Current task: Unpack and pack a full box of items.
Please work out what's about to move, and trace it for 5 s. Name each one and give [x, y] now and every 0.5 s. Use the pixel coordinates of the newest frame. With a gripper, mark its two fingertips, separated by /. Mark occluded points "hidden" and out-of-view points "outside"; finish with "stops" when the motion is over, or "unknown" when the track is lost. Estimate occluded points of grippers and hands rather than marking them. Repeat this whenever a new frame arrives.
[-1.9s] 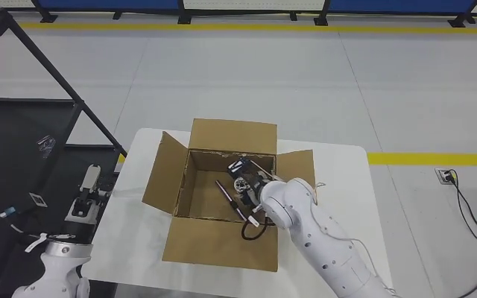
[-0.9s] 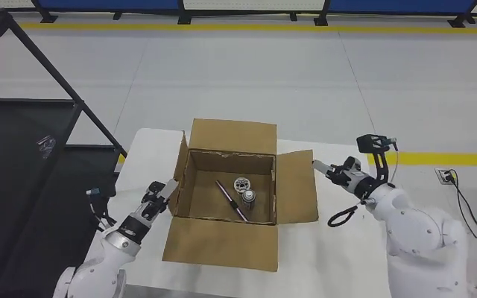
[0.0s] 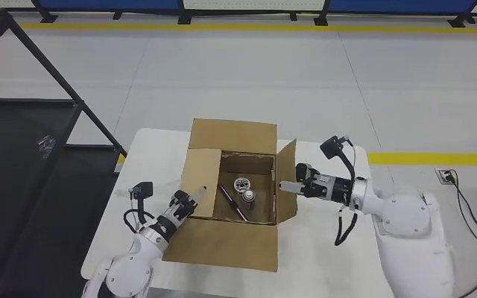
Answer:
robot's left gripper: [183, 195]/[205, 187] [184, 195]/[204, 182] [184, 193]/[203, 176] [162, 189]/[172, 178] [149, 228]/[159, 218] [171, 249]/[180, 247] [173, 238]/[172, 234] [173, 222]/[170, 213] [173, 205]/[176, 195] [179, 195]/[187, 183] [183, 192]/[193, 179]
robot's right gripper: [280, 186]/[296, 171] [238, 188]/[260, 170] [226, 195]/[253, 178] [232, 182]/[260, 161] [242, 166]/[272, 153] [270, 126]/[299, 135] [263, 128]/[287, 140] [263, 128]/[274, 143] [266, 122]/[271, 131] [265, 137]/[271, 133] [257, 165]/[267, 161]

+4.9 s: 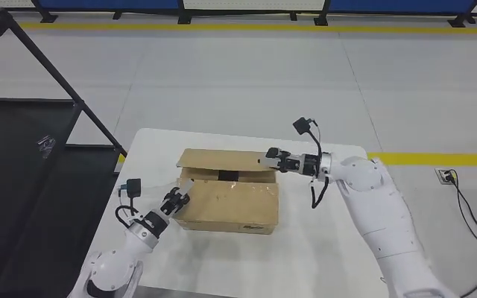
clear tape strip: [148, 189] [148, 189] [148, 189] [148, 189] [148, 189] [148, 189] [148, 189] [146, 189] [134, 179] [121, 174] [114, 162]
robot's left gripper: [182, 192]/[192, 180] [184, 189]/[195, 174] [182, 185]/[192, 170] [145, 179]/[149, 161] [131, 183]/[134, 164] [149, 206]/[152, 181] [159, 202]/[154, 175] [163, 191]/[147, 165] [149, 179]/[127, 157] [145, 171]/[125, 153] [152, 166]/[132, 148]
robot's right gripper: [260, 161]/[268, 155] [251, 167]/[257, 170] [249, 173]/[254, 177] [251, 176]/[257, 179] stops

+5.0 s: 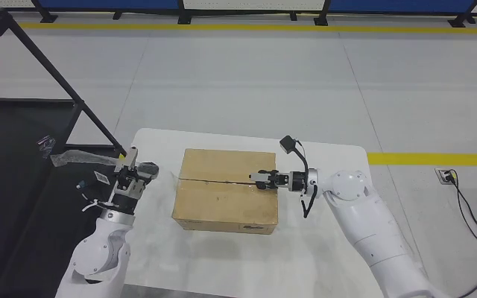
clear tape strip: [114, 162] [128, 161] [143, 161] [157, 160] [164, 163] [171, 167] [177, 170] [181, 172] [187, 177] [194, 179] [205, 182]
robot's left gripper: [152, 166]/[132, 148] [167, 163]/[154, 145] [177, 161]/[169, 145] [186, 159]/[184, 144] [202, 161]/[209, 148] [202, 163]/[211, 147] [190, 167]/[196, 151] [193, 171]/[197, 153] [198, 177]/[201, 159] [202, 178]/[207, 160] [212, 174]/[220, 157]
robot's right gripper: [251, 176]/[257, 179] [253, 177]/[259, 180] [255, 178]/[261, 180] [257, 177]/[263, 179] [259, 177]/[265, 180] [260, 177]/[265, 180] [258, 176]/[264, 180] [259, 177]/[265, 180] [259, 178]/[265, 182] [260, 179]/[266, 183] [264, 180]/[268, 183]

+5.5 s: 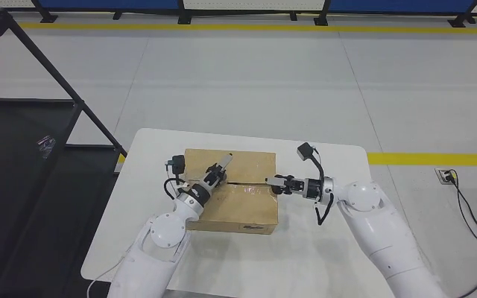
clear tape strip: [216, 184] [220, 184] [224, 183] stops
robot's left gripper: [219, 171]/[230, 154] [225, 169]/[239, 154] [237, 168]/[255, 155] [248, 167]/[268, 154] [215, 147]/[222, 131] [167, 165]/[166, 148] [162, 169]/[158, 151] [159, 172]/[155, 153] [154, 173]/[149, 155] [148, 178]/[140, 160] [143, 182]/[134, 164]
robot's right gripper: [267, 179]/[271, 183] [274, 177]/[276, 181] [291, 177]/[289, 180] [300, 178]/[297, 182] [296, 171]/[292, 172] [257, 166]/[263, 169] [240, 166]/[250, 176] [252, 165]/[264, 174] [266, 163]/[273, 172] [241, 170]/[254, 180] [221, 167]/[238, 180]

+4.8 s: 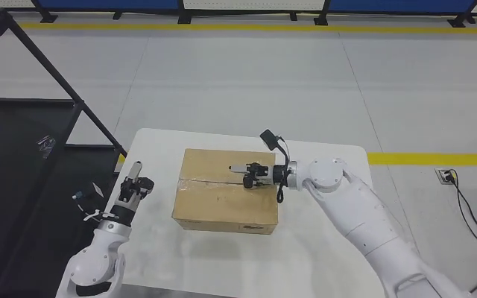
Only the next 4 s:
robot's left gripper: [146, 181]/[137, 162] [140, 185]/[129, 167] [139, 193]/[127, 175] [134, 199]/[120, 181] [138, 198]/[124, 180] [146, 196]/[136, 177] [152, 192]/[144, 173] [154, 190]/[146, 171] [155, 186]/[147, 166]
robot's right gripper: [230, 167]/[246, 179] [206, 169]/[224, 182] [180, 169]/[201, 183] [163, 166]/[187, 181] [171, 170]/[196, 182] [197, 168]/[218, 180] [215, 165]/[233, 176] [238, 165]/[257, 178] [272, 159]/[284, 178]

